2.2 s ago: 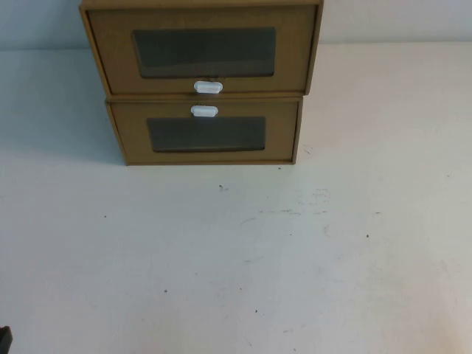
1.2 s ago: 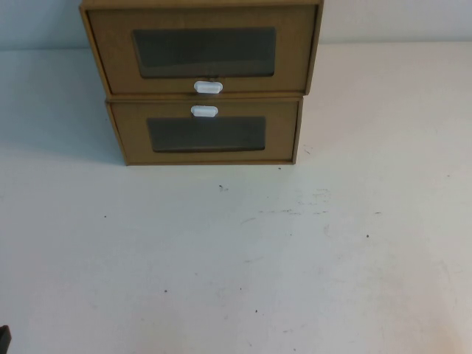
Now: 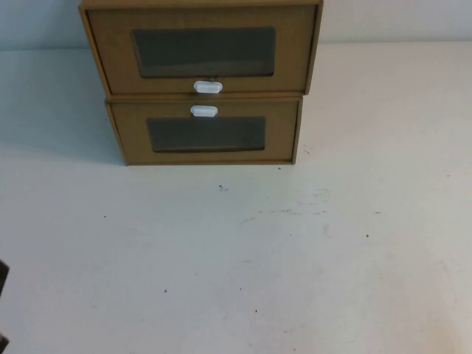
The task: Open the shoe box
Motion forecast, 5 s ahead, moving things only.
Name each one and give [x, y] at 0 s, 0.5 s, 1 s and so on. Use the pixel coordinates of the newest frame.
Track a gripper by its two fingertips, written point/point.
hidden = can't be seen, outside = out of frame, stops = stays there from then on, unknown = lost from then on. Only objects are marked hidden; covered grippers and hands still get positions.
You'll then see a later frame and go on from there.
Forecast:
right gripper: outside outside outside outside outside outside outside outside [428, 185]/[428, 199] [369, 166]/[368, 179] [270, 135]/[268, 147]

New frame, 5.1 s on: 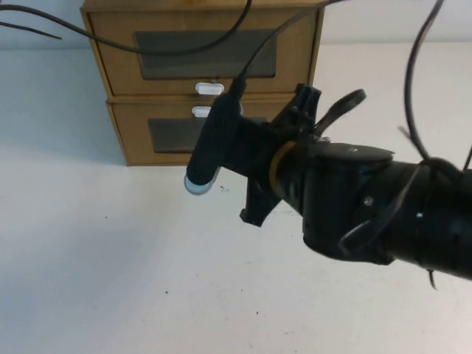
right gripper: [251, 129]/[248, 140] [226, 114]/[221, 133] [218, 99]/[211, 126] [224, 96]/[217, 126] [214, 103]/[209, 130] [214, 93]/[209, 120] [209, 93]/[205, 112] [209, 93]/[206, 107] [211, 92]/[209, 104] [212, 91]/[211, 100] [212, 89]/[210, 98]

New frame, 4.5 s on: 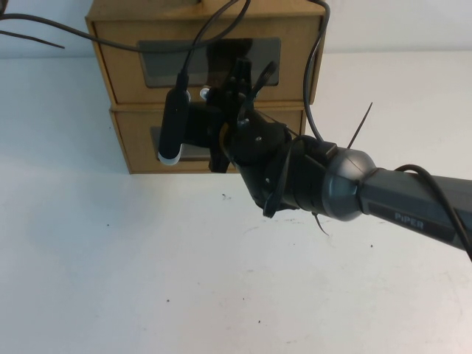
brown cardboard shoe box with pull tab below its window: [207, 54] [208, 53] [210, 54] [216, 61] [224, 72] [226, 79] [227, 81] [231, 82] [237, 92] [239, 97] [245, 98]
brown cardboard shoe box with pull tab above its window: [210, 131] [210, 131] [211, 131] [215, 140] [221, 155] [224, 163] stops
right gripper: [212, 91]/[211, 100] [212, 89]/[210, 98] [213, 92]/[211, 100] [220, 107]/[219, 115] [231, 130]/[230, 139] [234, 143]/[233, 152] [235, 145]/[234, 153] [240, 146]/[238, 155] [248, 164]/[246, 173] [252, 175]/[250, 184] [251, 179]/[250, 189]

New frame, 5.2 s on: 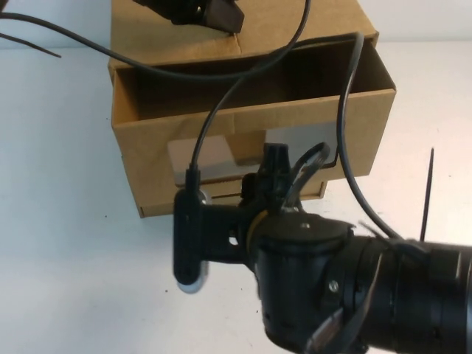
brown cardboard shoe box with pull tab below its window: [249, 99] [249, 95] [248, 94] [248, 94] [247, 94] [246, 97] [249, 108] [258, 124] [257, 130] stops
right gripper: [250, 180]/[249, 192] [271, 175]/[268, 188] [267, 171]/[265, 184] [267, 171]/[265, 184] [263, 172]/[260, 183] [258, 180]/[256, 189] [261, 203]/[259, 212] [272, 233]/[269, 245] [305, 249]/[301, 266] outside outside

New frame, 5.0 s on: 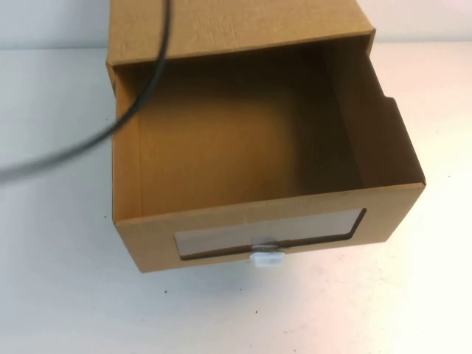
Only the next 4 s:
left gripper: outside outside [19, 289]/[30, 293] [20, 290]/[31, 294] [22, 292]/[32, 296] [4, 289]/[9, 295] outside [3, 307]/[6, 312] [13, 328]/[23, 331]

